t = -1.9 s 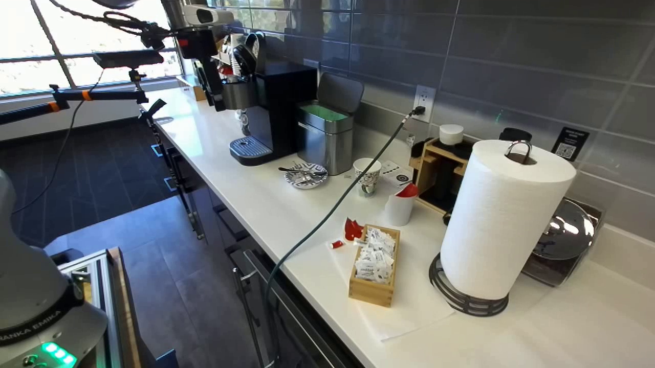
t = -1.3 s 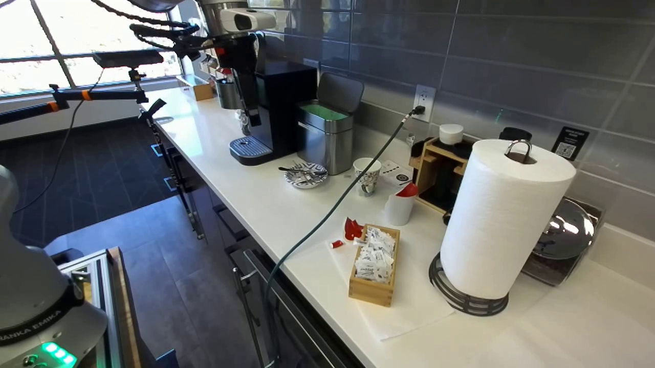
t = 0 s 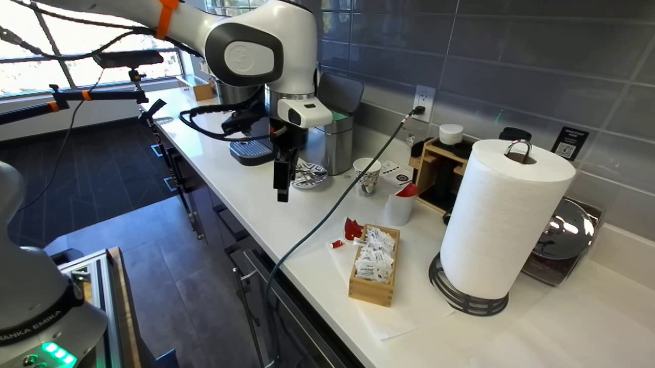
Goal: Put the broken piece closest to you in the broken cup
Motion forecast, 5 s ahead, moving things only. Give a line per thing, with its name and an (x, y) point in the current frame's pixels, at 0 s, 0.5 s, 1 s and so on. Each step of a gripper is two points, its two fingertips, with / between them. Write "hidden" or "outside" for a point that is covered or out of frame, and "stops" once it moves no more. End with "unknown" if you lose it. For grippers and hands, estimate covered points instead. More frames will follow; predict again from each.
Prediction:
gripper: (284, 201)/(291, 181) (298, 221)/(307, 193) (304, 235)/(312, 204) (307, 235)/(315, 204) (321, 237)/(327, 207) (332, 255)/(338, 225) (329, 262)/(332, 236) (329, 248)/(328, 226) (329, 248)/(329, 226) (337, 248)/(334, 226) (347, 252)/(345, 238)

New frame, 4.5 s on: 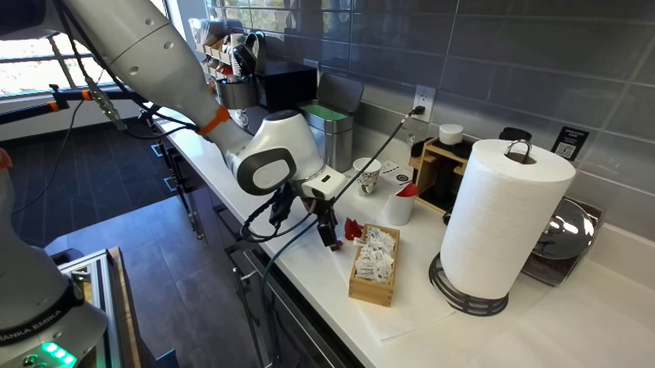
small red and white ceramic shard: (336, 244) (338, 244) (340, 244) (341, 244) (341, 244) (341, 244) (341, 244) (341, 244) (342, 238) (340, 220) (321, 217)
gripper: (336, 248)/(334, 225) (347, 252)/(345, 237) (353, 259)/(349, 237) (349, 253)/(344, 236) (349, 248)/(344, 232) (347, 247)/(342, 233) (345, 247)/(341, 234) (343, 248)/(340, 239) (344, 244)/(343, 239) (349, 221)/(347, 216) (349, 189)/(347, 184)

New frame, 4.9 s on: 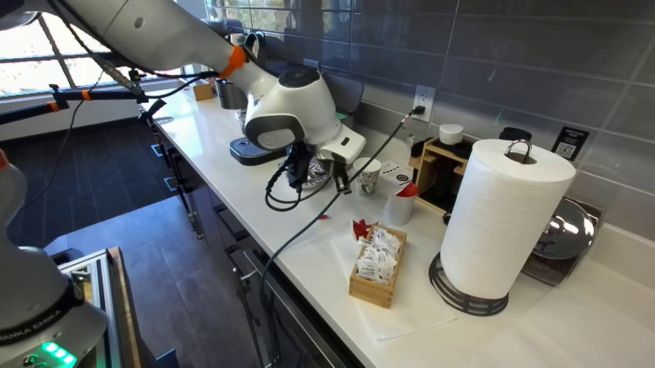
gripper: (348, 192)/(346, 188) (357, 197)/(356, 193) (354, 229)/(352, 223) (335, 232)/(327, 213) (331, 231)/(322, 206) (304, 210)/(294, 184) (303, 199)/(292, 175) (282, 168)/(271, 148) (272, 174)/(260, 162) (271, 185)/(261, 177) (275, 187)/(265, 179)

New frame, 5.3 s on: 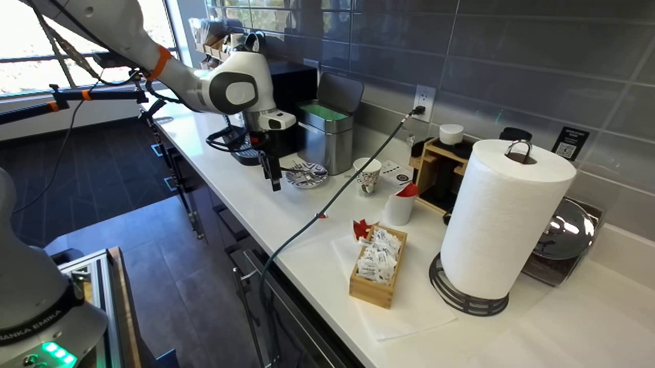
small red and white ceramic shard: (321, 217) (321, 217) (321, 217) (321, 217) (321, 217) (321, 217) (321, 217) (321, 216) (320, 209) (317, 191) (315, 166)
gripper: (278, 190)/(270, 179) (299, 199)/(294, 184) (312, 211)/(308, 194) (319, 218)/(317, 199) (325, 220)/(322, 202) (317, 216)/(316, 201) (317, 222)/(317, 206) (317, 220)/(317, 212) (318, 216)/(318, 212) (305, 196)/(304, 192) (300, 170)/(298, 166)

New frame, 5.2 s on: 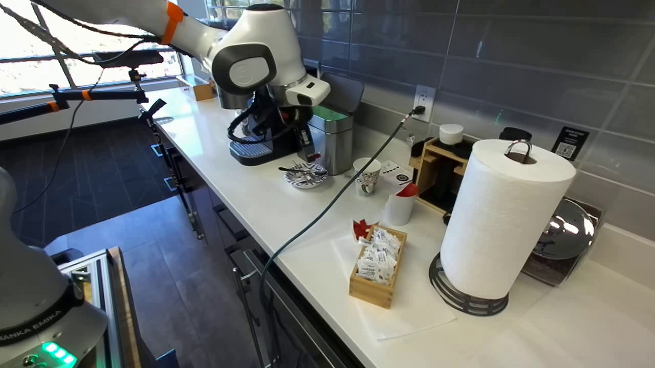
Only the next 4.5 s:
small red and white ceramic shard: (314, 156) (352, 162) (358, 163) (379, 170) (389, 178) (398, 187) (400, 189) stops
gripper: (312, 161)/(310, 157) (351, 166)/(350, 163) (356, 167)/(355, 163) (377, 175)/(376, 171) (389, 182)/(388, 178) (395, 190)/(395, 186) (397, 190)/(398, 181) (400, 183)/(400, 166) (408, 176)/(396, 157) (383, 166)/(368, 142)

